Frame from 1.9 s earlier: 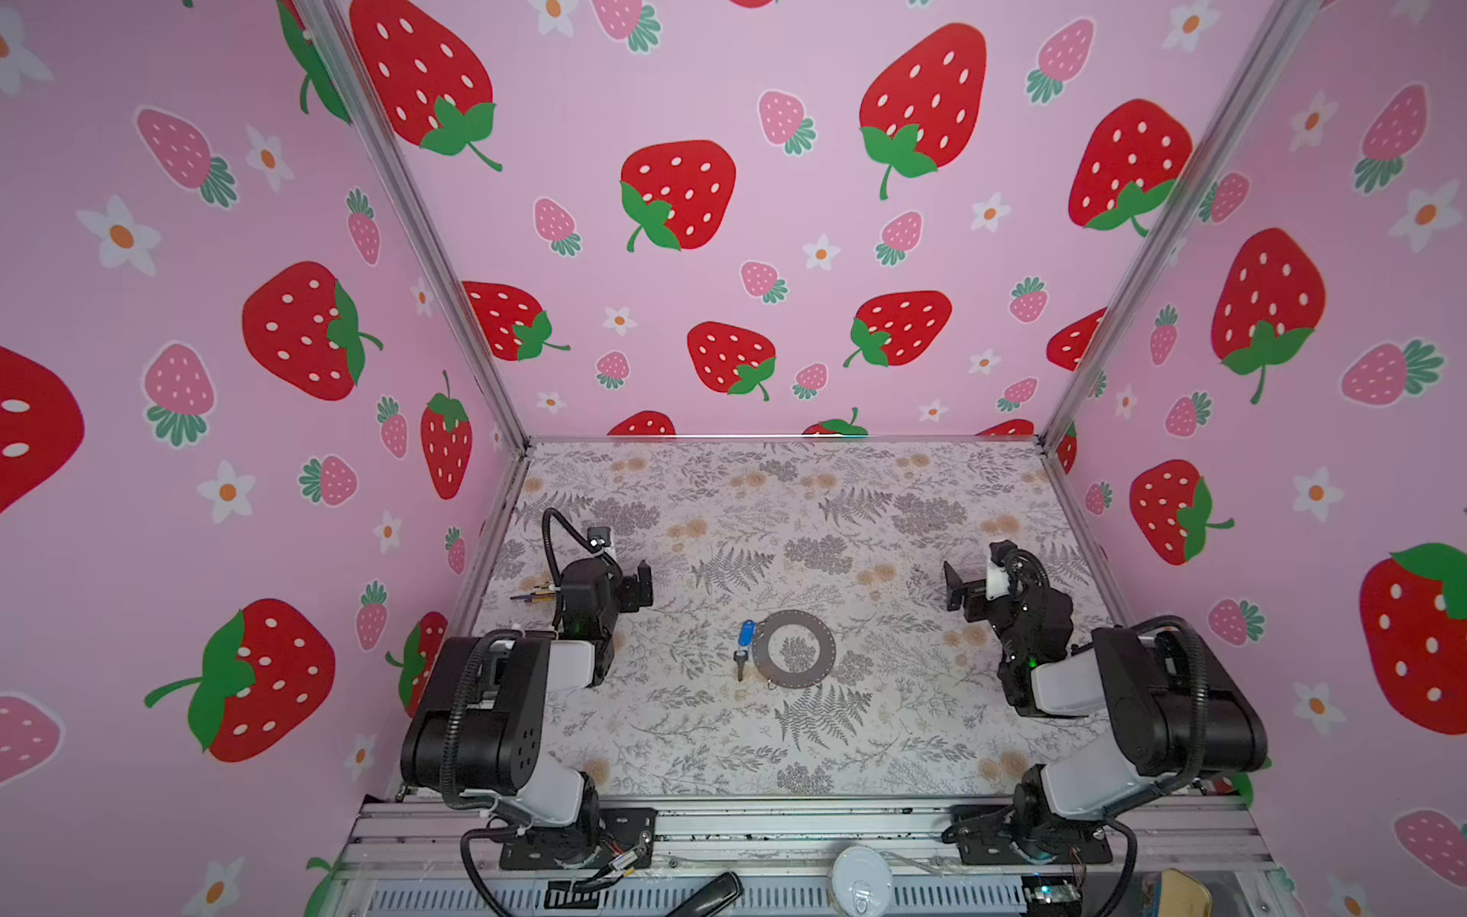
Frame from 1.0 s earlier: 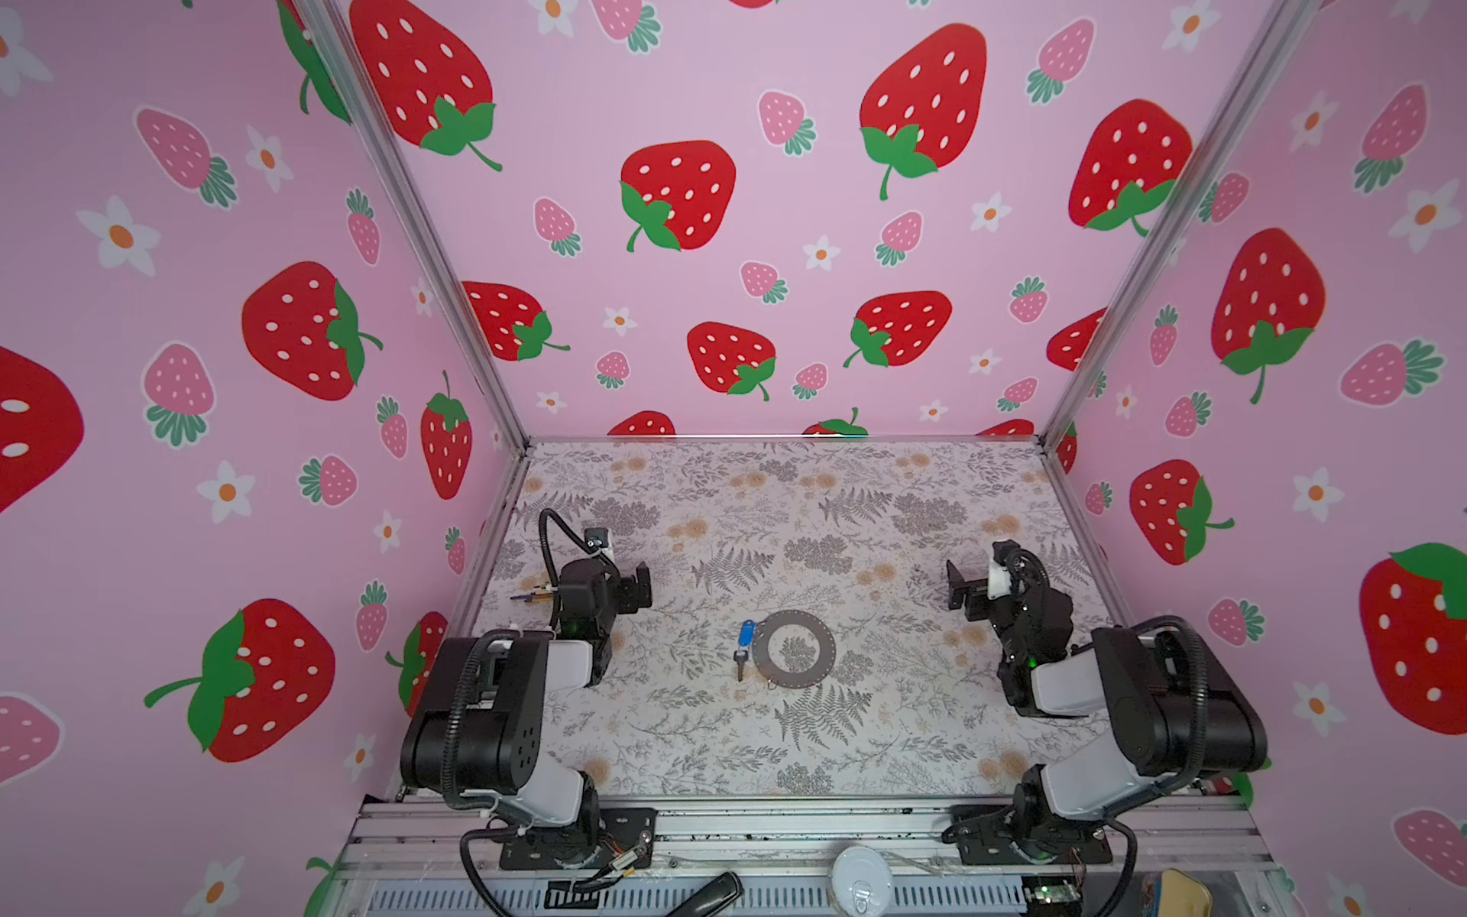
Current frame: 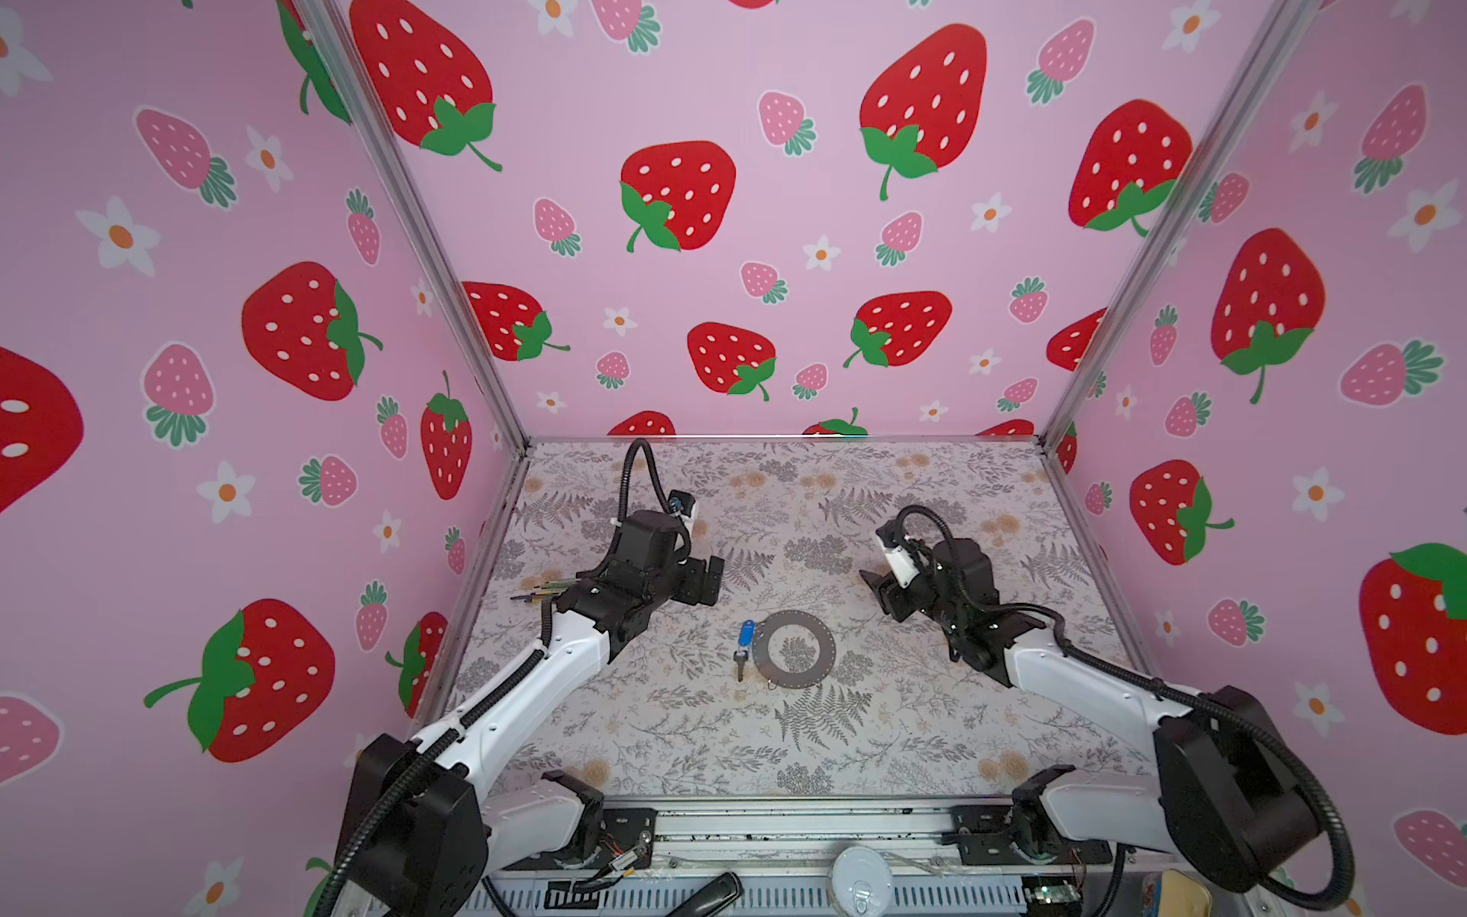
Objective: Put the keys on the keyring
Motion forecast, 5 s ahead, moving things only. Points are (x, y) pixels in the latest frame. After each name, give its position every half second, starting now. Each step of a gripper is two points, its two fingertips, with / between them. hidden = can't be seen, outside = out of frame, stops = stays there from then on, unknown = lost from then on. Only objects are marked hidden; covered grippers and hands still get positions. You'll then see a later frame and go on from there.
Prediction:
large flat metal keyring: (793, 649) (793, 649) (793, 649) (793, 649) (793, 649) (797, 653) (810, 653) (832, 669) (822, 672) (813, 667) (805, 660)
robot's left gripper: (663, 550)/(717, 564) (651, 563)/(703, 575) (634, 559)/(680, 562) (635, 559)/(680, 561) (636, 556)/(680, 559) (639, 556)/(682, 560) (698, 575)/(726, 595) (763, 622)/(776, 654) (775, 632)/(783, 657) (789, 638)/(794, 658) (799, 640)/(803, 657)
robot's right gripper: (858, 573)/(884, 554) (804, 644)/(810, 621) (771, 623)/(771, 610) (767, 625)/(767, 617) (765, 620)/(765, 617) (770, 619)/(770, 618) (809, 597)/(809, 597) (827, 629)/(827, 629) (821, 641)/(821, 641) stops

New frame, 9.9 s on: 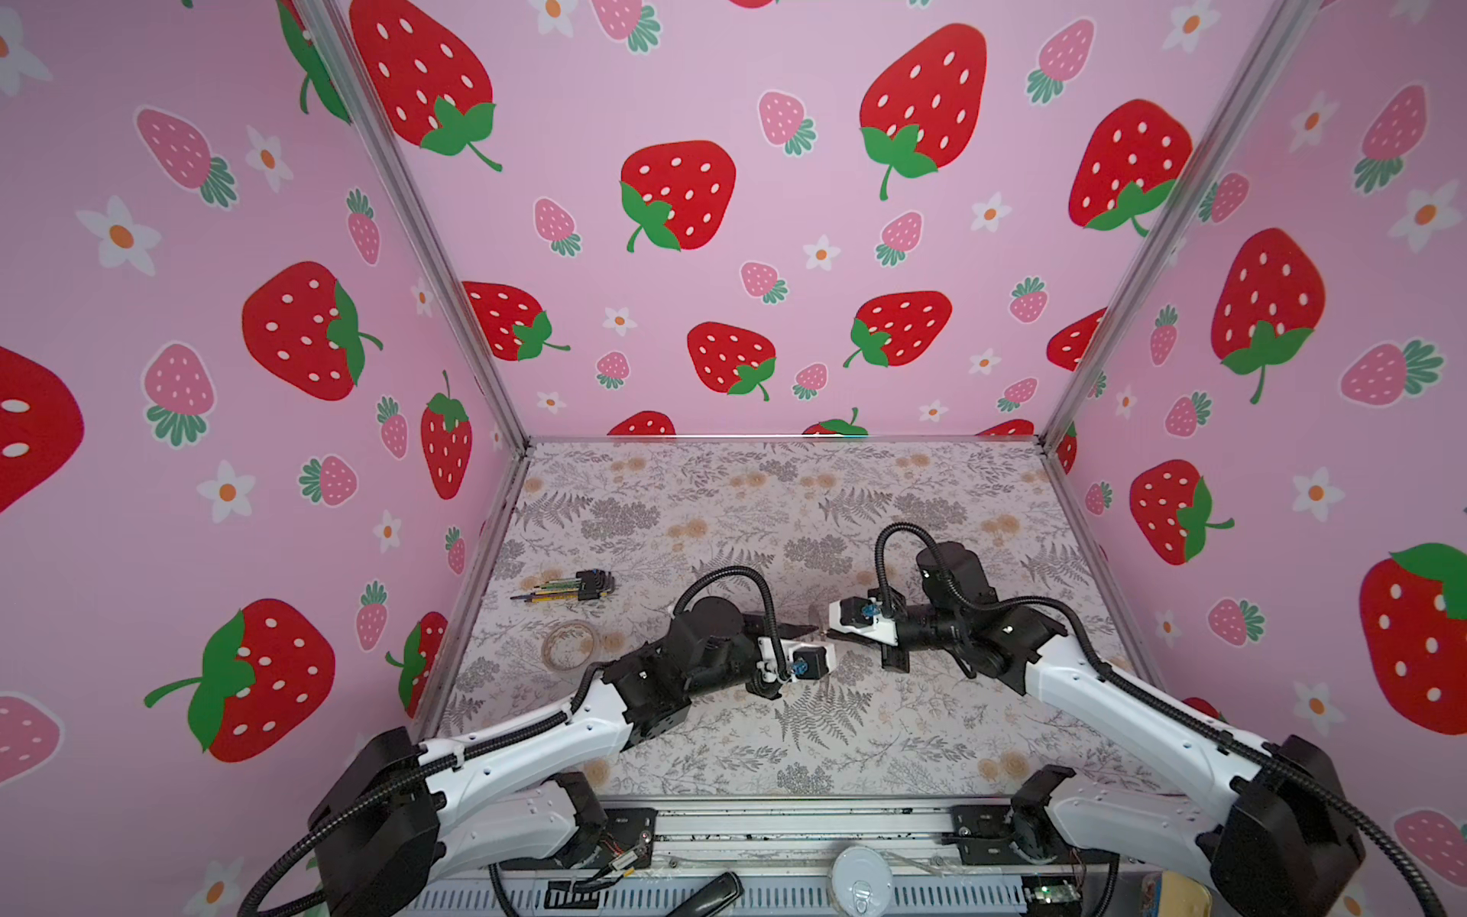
robot's left gripper: (814, 627)/(817, 646) (820, 623)/(823, 635) (825, 630)/(825, 631) (817, 627)/(817, 628) (825, 624)/(825, 624) (830, 628)/(830, 628) (831, 632)/(831, 632) (799, 589)/(815, 627) (718, 581)/(758, 611) (716, 631)/(741, 644) (724, 640)/(741, 648)
robot's right gripper: (828, 633)/(828, 633) (828, 634)/(828, 634) (828, 632)/(828, 632) (845, 633)/(847, 615) (838, 629)/(840, 615) (834, 631)/(835, 622) (834, 631)/(834, 629) (835, 629)/(835, 629) (841, 620)/(841, 620) (839, 602)/(839, 602) (837, 603)/(837, 602)

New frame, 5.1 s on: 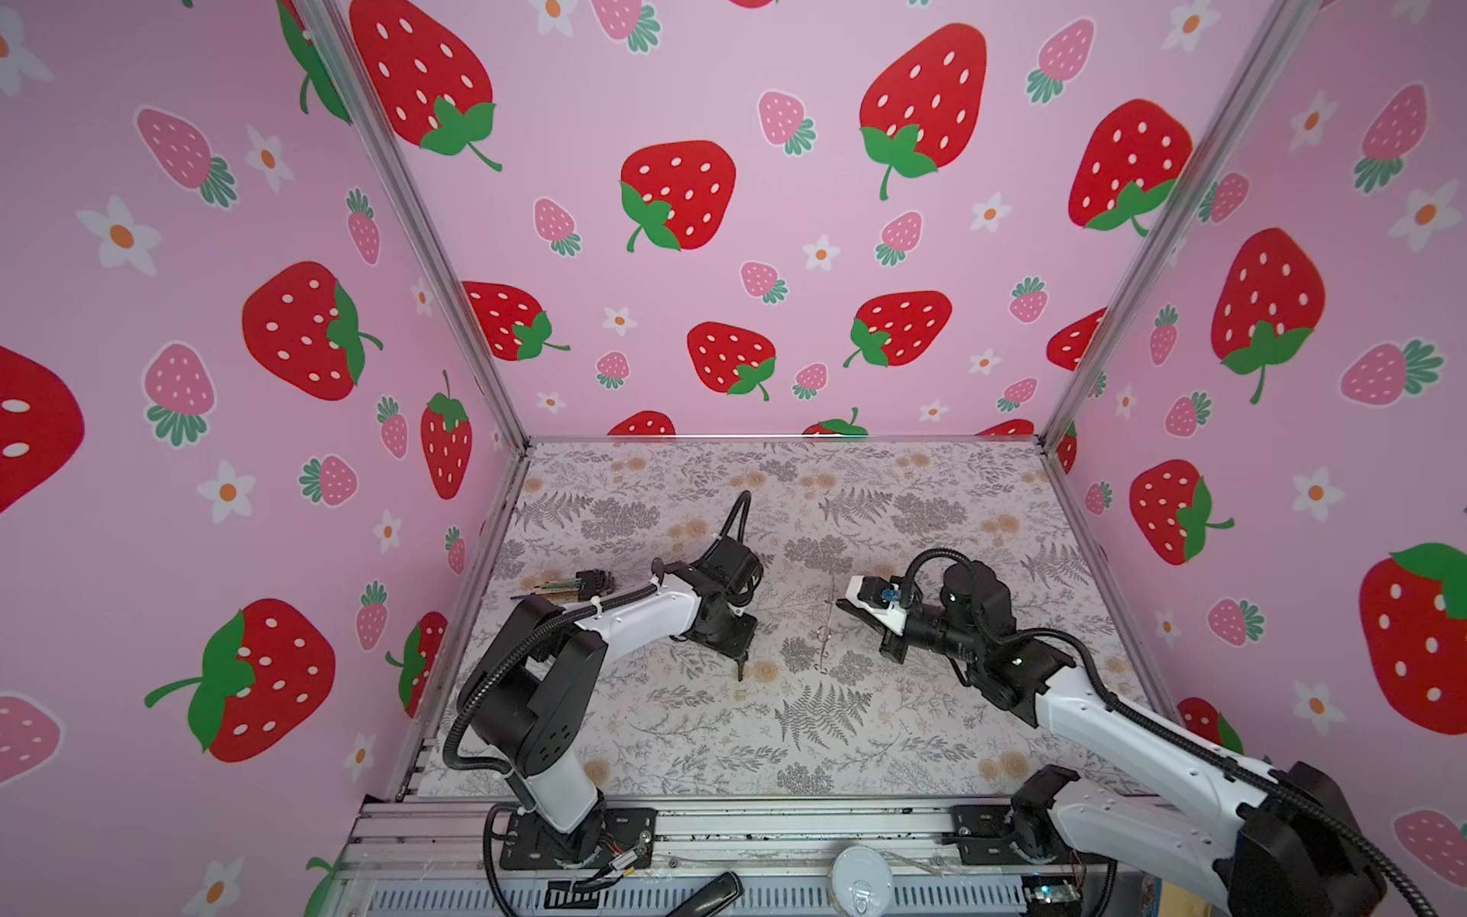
key with blue tag: (743, 649) (743, 649) (745, 644) hidden (766, 626) (751, 639) stops
robot's left gripper: (727, 639)/(743, 646) (736, 644)/(747, 650) (746, 643)/(747, 644) (753, 628)/(753, 628) (764, 630)/(764, 630) (757, 635)/(757, 636) (751, 639)/(751, 639) (740, 625)/(747, 632) stops

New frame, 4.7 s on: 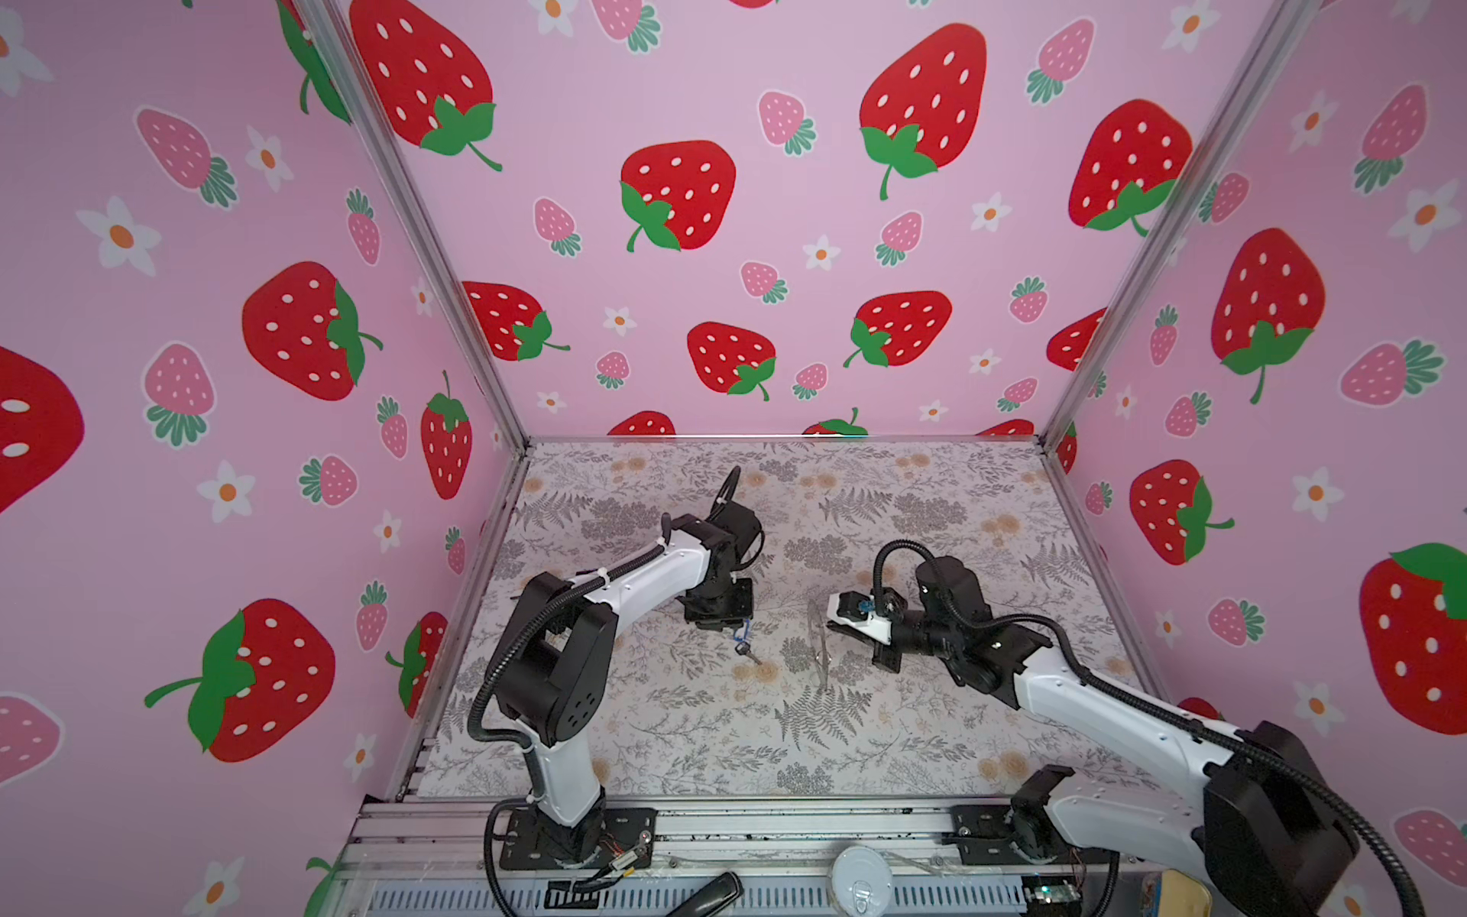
key with blue tag: (745, 640) (745, 640) (745, 640) (745, 640) (746, 636) (751, 635) (763, 641) (772, 637) stops
robot's left gripper: (723, 628)/(736, 627) (737, 633)/(746, 630) (740, 645)/(747, 642) (742, 646)/(745, 645) (746, 642)/(746, 642) (741, 631)/(742, 631) (757, 634)/(757, 634) (771, 622)/(773, 624) (755, 615)/(763, 624) (771, 616)/(777, 623) (773, 619)/(777, 624)

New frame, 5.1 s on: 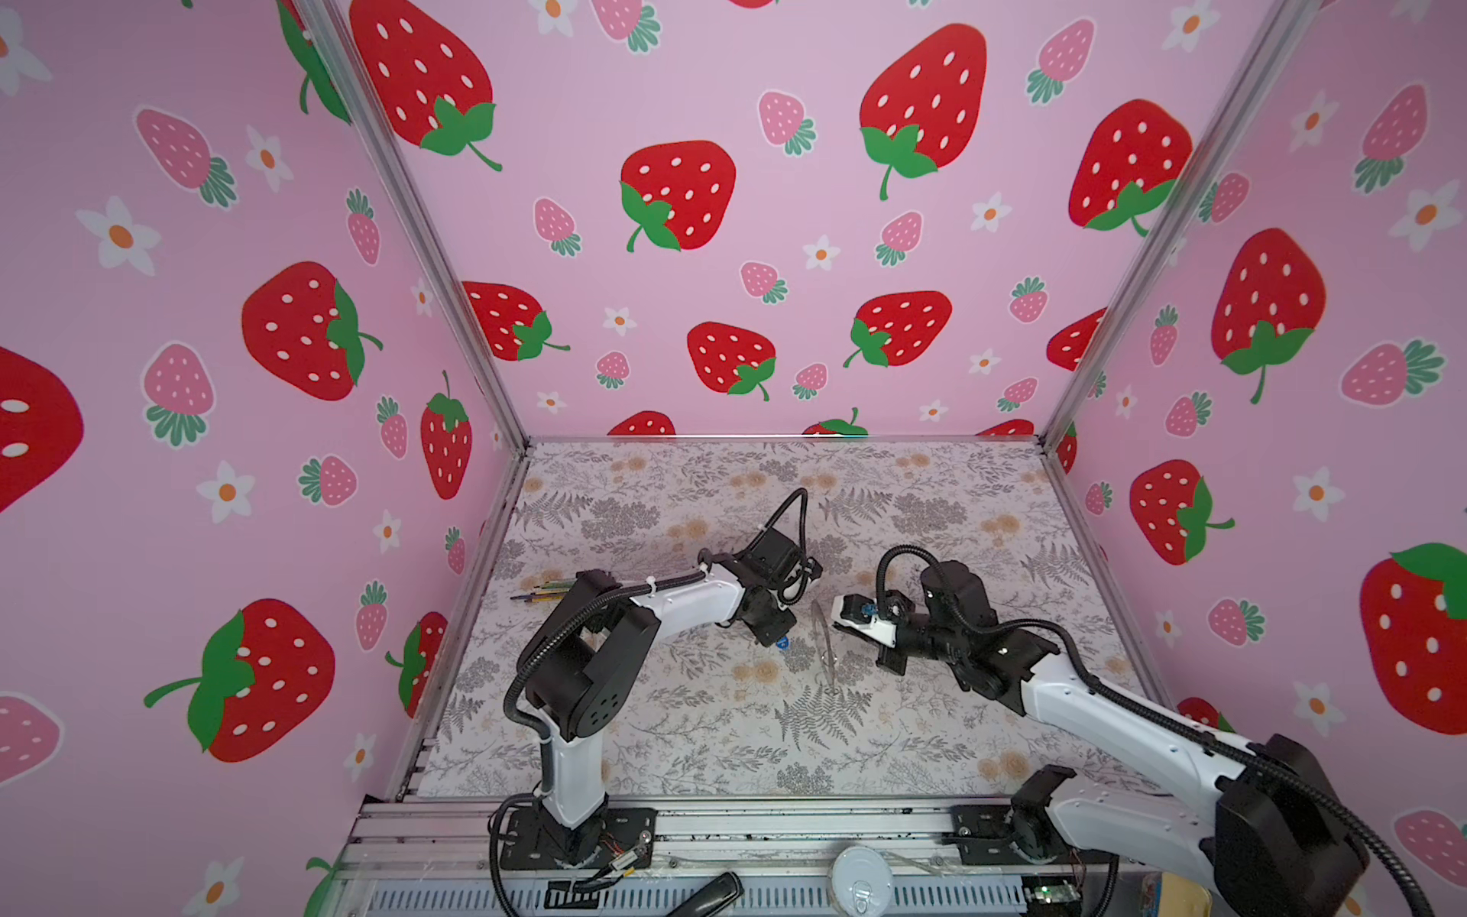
robot's left gripper: (773, 620)/(777, 624) (771, 618)/(776, 625) (768, 619)/(773, 625) (769, 623)/(773, 627) (771, 624)/(773, 626) (771, 626)/(771, 626) (762, 627)/(762, 627) (761, 621)/(761, 622) (786, 630)/(786, 630) (800, 629)/(800, 629) (810, 636)/(810, 636)

